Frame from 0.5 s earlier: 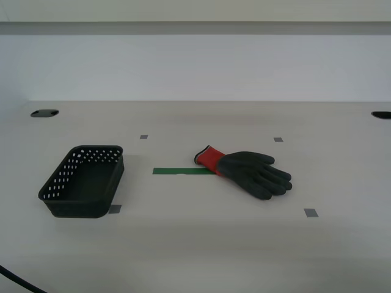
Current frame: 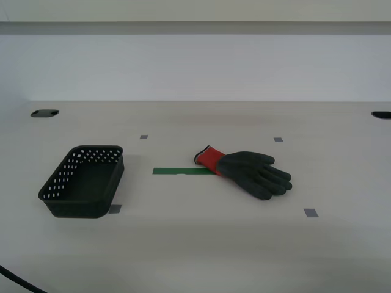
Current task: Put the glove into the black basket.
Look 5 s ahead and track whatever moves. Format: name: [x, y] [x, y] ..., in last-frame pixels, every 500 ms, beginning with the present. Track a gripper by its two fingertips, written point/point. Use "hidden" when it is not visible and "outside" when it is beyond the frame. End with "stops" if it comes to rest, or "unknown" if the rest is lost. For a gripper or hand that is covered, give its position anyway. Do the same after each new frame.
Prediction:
robot's left gripper: outside outside outside [198, 6]/[198, 6] [217, 40]/[217, 40] [241, 86]/[241, 86] [262, 134]/[262, 134] [257, 162]/[257, 162] [251, 161]/[256, 163] [234, 164]/[251, 175] [236, 171]/[252, 182]

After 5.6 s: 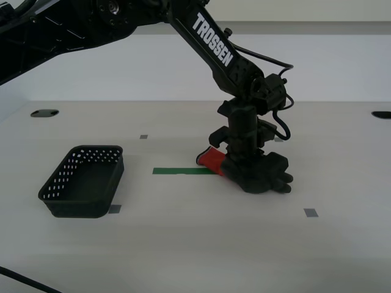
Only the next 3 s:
black glove with red cuff: [246, 172] [240, 175] [247, 146] [204, 97] [153, 67] [85, 79] [75, 111]
robot's left gripper: [247, 177]/[247, 177] [240, 182]/[240, 182] [236, 139]/[236, 139] [183, 107]/[183, 107] [142, 32]/[142, 32] [45, 26]/[45, 26] [64, 95]/[64, 95]

